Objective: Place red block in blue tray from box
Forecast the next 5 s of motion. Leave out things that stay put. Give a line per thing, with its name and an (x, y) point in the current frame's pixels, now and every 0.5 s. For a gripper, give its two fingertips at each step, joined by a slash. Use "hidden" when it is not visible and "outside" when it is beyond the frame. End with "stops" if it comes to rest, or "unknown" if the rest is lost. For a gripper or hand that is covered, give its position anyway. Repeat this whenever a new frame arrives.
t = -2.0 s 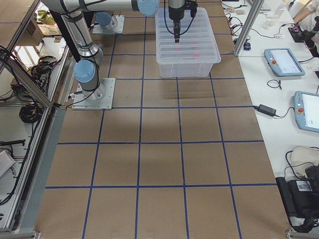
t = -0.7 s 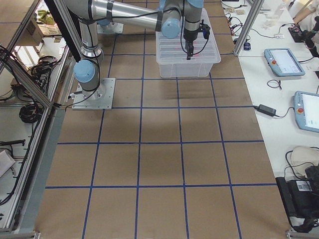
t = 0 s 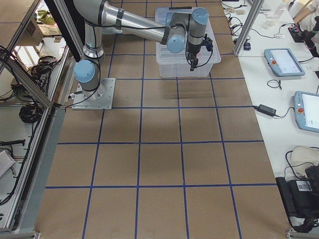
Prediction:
clear plastic box lid: (185, 34) (185, 37) (186, 42) (187, 49) (188, 56) stops
right gripper: (192, 71)/(193, 68) (194, 76)/(195, 74) (195, 84)/(197, 81) (196, 92)/(198, 89) (196, 99)/(198, 96) (198, 90)/(200, 87) (196, 77)/(197, 74) (189, 57)/(190, 55) (182, 38)/(182, 36) stops
left gripper: outside outside outside outside outside outside (174, 17)/(174, 15) (174, 21)/(174, 19) (174, 25)/(174, 23) (176, 26)/(176, 24) (176, 27)/(176, 25)

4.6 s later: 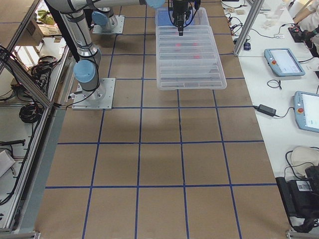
right gripper: (181, 36)/(181, 34) (181, 36)/(181, 34) (181, 36)/(181, 34) (181, 36)/(181, 34) (181, 36)/(181, 34) (181, 37)/(181, 35) (182, 44)/(183, 41) (186, 61)/(187, 58) (189, 78)/(191, 75) (191, 93)/(193, 90) (192, 105)/(195, 102)
left gripper: (176, 26)/(176, 24) (176, 27)/(176, 25) (176, 27)/(176, 25) (176, 27)/(176, 25) (176, 24)/(177, 22) (177, 16)/(177, 14) (177, 11)/(177, 9) stops

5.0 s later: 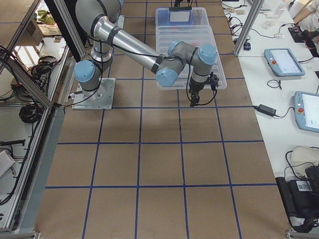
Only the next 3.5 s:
clear plastic box lid: (188, 56) (187, 49) (186, 42) (185, 36) (184, 33) stops
right gripper: (192, 107)/(195, 104) (193, 97)/(196, 94) (194, 88)/(196, 85) (194, 80)/(197, 77) (195, 72)/(197, 69) (190, 58)/(191, 55) (184, 43)/(185, 41) (180, 32)/(180, 30)

